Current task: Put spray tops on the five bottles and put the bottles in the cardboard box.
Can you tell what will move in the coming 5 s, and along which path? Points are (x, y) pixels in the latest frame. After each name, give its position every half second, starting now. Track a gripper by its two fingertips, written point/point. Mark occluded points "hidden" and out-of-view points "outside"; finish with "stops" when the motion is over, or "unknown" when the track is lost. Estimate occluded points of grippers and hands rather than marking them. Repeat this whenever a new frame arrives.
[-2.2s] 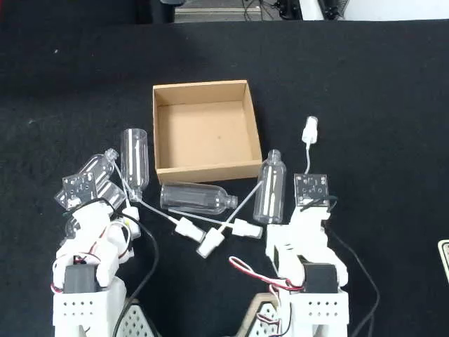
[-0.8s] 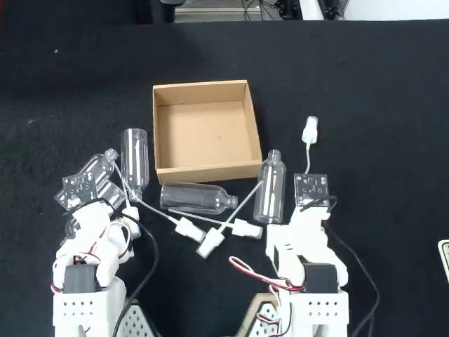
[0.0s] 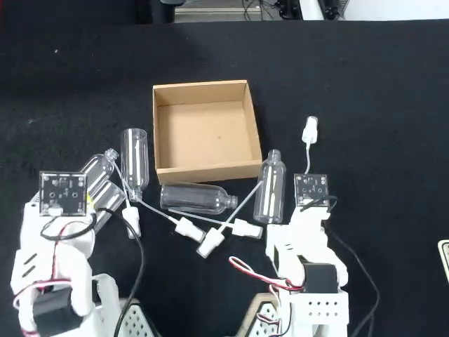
clear plastic bottle: (86, 178) (86, 178) (86, 178) (86, 178) (80, 171) (66, 166) (47, 175) (31, 194) (10, 207) (10, 207) (16, 204)
clear plastic bottle: (271, 188) (271, 188) (271, 188) (271, 188) (271, 188) (271, 183) (272, 174) stops
left gripper: (87, 196)/(70, 198) (93, 179)/(63, 176) (101, 184)/(70, 164) (96, 194)/(70, 171) (93, 189)/(70, 169) (81, 185)/(59, 169) (67, 196)/(40, 182) (56, 214)/(27, 204) (34, 226)/(7, 219) (35, 225)/(8, 219) (42, 220)/(14, 215)
right gripper: (293, 209)/(300, 209) (293, 209)/(300, 209) (293, 209)/(300, 209) (293, 209)/(300, 209) (293, 209)/(300, 209) (285, 208)/(294, 206) (258, 224)/(263, 211) (229, 252)/(228, 229) (214, 254)/(216, 232) (208, 242)/(210, 224) (205, 226)/(207, 212)

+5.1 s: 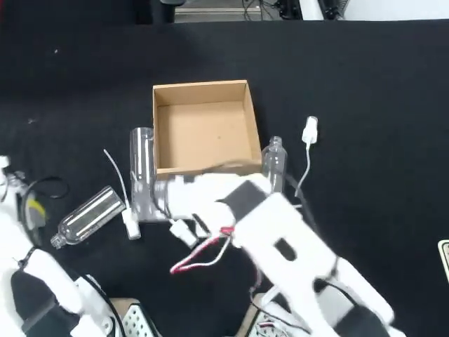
clear plastic bottle: (18, 204) (84, 147) (126, 123) (143, 137) (161, 153) (164, 158) (160, 156) (158, 155) (123, 146) (71, 140) (28, 146)
white spray top with tube: hidden (265, 70) (254, 43) (207, 16) (139, 25) (120, 47) (142, 87) (150, 116) (109, 121) (67, 117) hidden
left gripper: (44, 219)/(15, 214) (106, 158)/(76, 156) (149, 127)/(116, 127) (169, 131)/(133, 129) (188, 150)/(152, 139) (192, 156)/(157, 142) (185, 155)/(150, 141) (181, 154)/(146, 140) (146, 132)/(107, 128) (88, 111)/(55, 120) (28, 115)/(16, 130)
right gripper: (205, 223)/(206, 209) (232, 93)/(249, 84) (241, 16)/(267, 13) (182, 0)/(212, 0) (99, 0)/(128, 0) (86, 20)/(111, 10) (113, 64)/(137, 50) (121, 102)/(149, 78) (188, 105)/(217, 87) (250, 110)/(275, 103) (236, 153)/(257, 145)

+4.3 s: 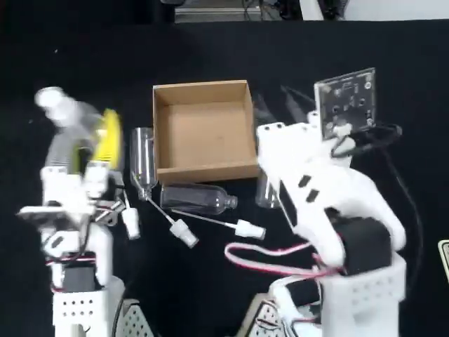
clear plastic bottle: (88, 137) (45, 144) (9, 155) (4, 186) (4, 195) (4, 200) (6, 199) (3, 196) hidden hidden hidden
left gripper: (112, 110)/(70, 117) (52, 113)/(31, 126) (4, 123)/(0, 141) (0, 157)/(0, 179) (1, 170)/(0, 193) (3, 175)/(0, 199) (6, 171)/(0, 195) (1, 167)/(0, 192) (0, 164)/(0, 190) (0, 163)/(0, 188) (14, 151)/(11, 173)
right gripper: (255, 93)/(282, 86) (242, 136)/(264, 128) (231, 170)/(250, 162) stops

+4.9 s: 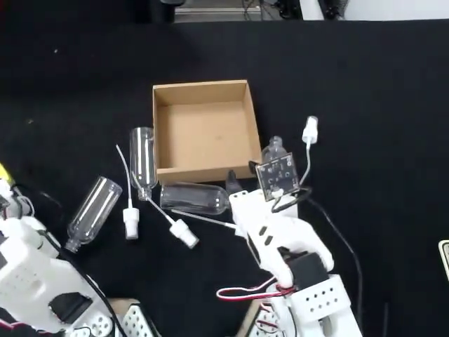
clear plastic bottle: hidden hidden (149, 95) (157, 91) (163, 93) (165, 99) (165, 100) (167, 100) (169, 103) stops
white spray top with tube: hidden hidden (135, 73) (146, 69) (154, 71) (157, 78) (158, 79) (160, 79) (164, 84) (168, 85) (170, 84)
left gripper: (0, 159)/(0, 183) (68, 122)/(53, 137) (136, 85)/(107, 92) (174, 67)/(139, 70) (179, 70)/(145, 72) (181, 79)/(149, 79) (182, 80)/(149, 80) (187, 81)/(149, 82) (193, 88)/(151, 85) (193, 90)/(151, 86) (192, 93)/(150, 90)
right gripper: (231, 169)/(250, 161) (236, 168)/(255, 161) (240, 166)/(260, 160) stops

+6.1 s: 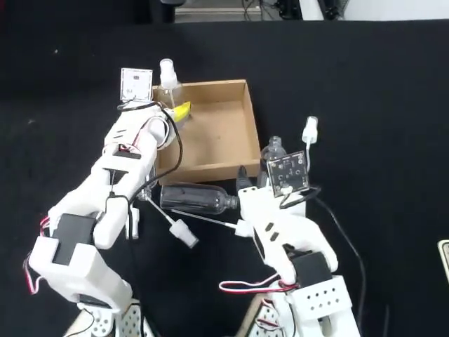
clear plastic bottle: hidden hidden hidden (93, 213) (91, 213) (88, 213) (69, 225) (46, 240) (39, 242) (34, 242) (40, 246)
left gripper: (190, 103)/(148, 105) (163, 128)/(121, 128) (136, 153)/(95, 150) (114, 176)/(74, 171) (110, 195)/(75, 185) (106, 214)/(76, 199) (85, 232)/(58, 216) (60, 250)/(36, 233) (51, 254)/(25, 237) (10, 257)/(0, 246) (1, 268)/(0, 256)

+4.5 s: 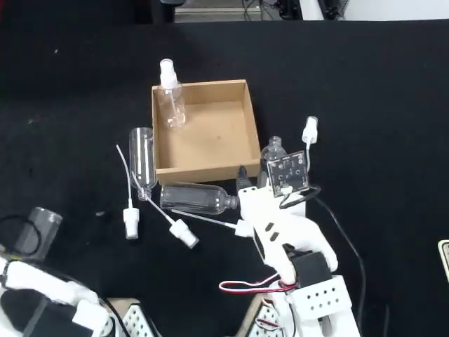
clear plastic bottle: (34, 242) (40, 246) (40, 237) (39, 227) (36, 239) (36, 243) (40, 244) (31, 246) (16, 247) (18, 247) (25, 242)
left gripper: (10, 257)/(0, 246) (1, 268)/(0, 256) (7, 255)/(0, 251) (13, 241)/(0, 246) (31, 218)/(14, 252) (34, 220)/(20, 254) (47, 225)/(30, 255) (47, 232)/(27, 258) (40, 243)/(18, 261) (44, 243)/(20, 261) (53, 236)/(29, 254)
right gripper: (242, 166)/(262, 159) (242, 166)/(262, 159) (242, 166)/(262, 159) (242, 166)/(262, 159) (242, 166)/(262, 159) (242, 166)/(262, 159) (242, 166)/(262, 159) (225, 183)/(245, 173) (199, 211)/(218, 196) (197, 236)/(212, 218) (232, 240)/(239, 220)

